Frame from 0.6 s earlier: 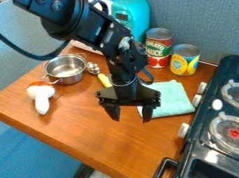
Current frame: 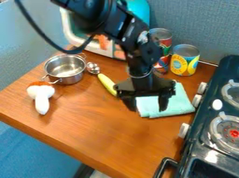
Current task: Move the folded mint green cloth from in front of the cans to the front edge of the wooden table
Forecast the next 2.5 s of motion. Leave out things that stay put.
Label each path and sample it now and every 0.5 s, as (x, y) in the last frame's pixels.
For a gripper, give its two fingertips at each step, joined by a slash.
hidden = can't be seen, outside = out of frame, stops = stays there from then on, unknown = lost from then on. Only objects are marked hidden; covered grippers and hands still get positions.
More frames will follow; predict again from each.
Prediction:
folded mint green cloth: (162, 99) (162, 99) (162, 100) (150, 109) (130, 125) (115, 138)
black robot gripper: (134, 111)/(162, 111) (150, 96)/(176, 96) (148, 95)/(172, 97) (129, 108)/(153, 113) (109, 119)/(133, 129) (92, 129)/(117, 142)

